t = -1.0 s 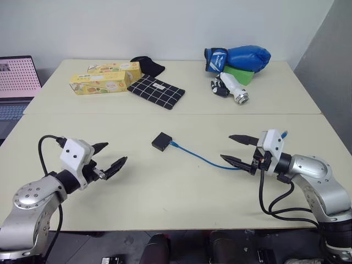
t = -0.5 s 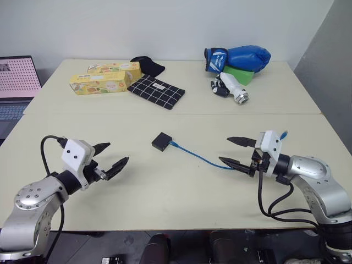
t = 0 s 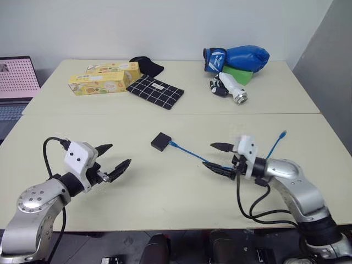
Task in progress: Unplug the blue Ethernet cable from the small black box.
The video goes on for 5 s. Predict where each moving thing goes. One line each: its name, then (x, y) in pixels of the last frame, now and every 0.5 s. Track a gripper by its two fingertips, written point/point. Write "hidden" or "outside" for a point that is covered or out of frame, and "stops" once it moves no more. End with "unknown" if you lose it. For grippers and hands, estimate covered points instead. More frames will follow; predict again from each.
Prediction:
small black box: (161, 141) (161, 141) (158, 142) (157, 143) (152, 149) (148, 151) (151, 155) (160, 160) (163, 164) (163, 164) (164, 170)
blue Ethernet cable: (233, 164) (233, 164) (233, 164) (232, 163) (228, 160) (227, 158) (228, 158) (234, 162) (237, 165) (237, 166) (239, 168)
left gripper: (113, 145)/(131, 160) (113, 150)/(128, 166) (115, 150)/(129, 167) (119, 150)/(133, 164) (139, 153)/(150, 165) (149, 155)/(153, 161) (153, 158)/(155, 163) (161, 163)/(163, 169) (164, 167)/(165, 173) (164, 167)/(166, 174) (166, 173)/(167, 179)
right gripper: (210, 145)/(202, 162) (176, 140)/(167, 153) (174, 139)/(167, 149) (171, 141)/(169, 144) (166, 140)/(167, 145) (163, 140)/(163, 146) (164, 143)/(168, 157) (175, 144)/(173, 162) (174, 152)/(172, 168) (174, 156)/(173, 167) (175, 164)/(175, 168)

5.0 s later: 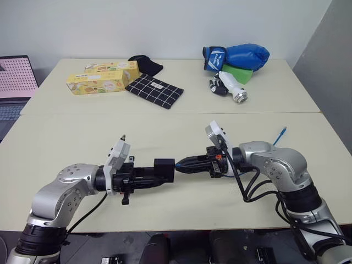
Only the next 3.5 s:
small black box: (164, 170) (160, 166) (155, 161) (143, 150) (108, 129) (90, 140) (87, 146) (92, 143)
blue Ethernet cable: (239, 168) (248, 164) (258, 161) (264, 158) (262, 157) (262, 157) (262, 157) (265, 158)
left gripper: (166, 173)/(167, 179) (161, 169)/(163, 175) (157, 165)/(159, 170) (145, 153)/(148, 158) (108, 130)/(114, 134) (86, 141)/(99, 143) (73, 152)/(99, 152) (70, 156)/(92, 163)
right gripper: (175, 164)/(175, 168) (193, 148)/(191, 152) (211, 133)/(208, 136) (217, 124)/(212, 130) (192, 119)/(185, 136) (168, 132)/(163, 152) (177, 134)/(172, 153) (209, 134)/(205, 152)

